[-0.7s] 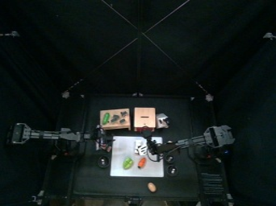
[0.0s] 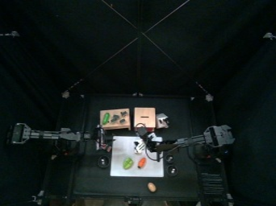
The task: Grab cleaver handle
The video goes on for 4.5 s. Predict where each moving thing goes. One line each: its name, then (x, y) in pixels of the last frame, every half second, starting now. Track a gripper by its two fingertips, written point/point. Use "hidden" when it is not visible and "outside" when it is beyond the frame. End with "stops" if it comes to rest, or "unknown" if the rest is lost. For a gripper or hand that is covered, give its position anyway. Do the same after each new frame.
robot's right gripper: (134, 140)/(141, 134) (141, 133)/(149, 129) (151, 126)/(159, 122) (155, 122)/(164, 120) (156, 122)/(162, 120) (156, 121)/(163, 120) (158, 121)/(161, 120) stops

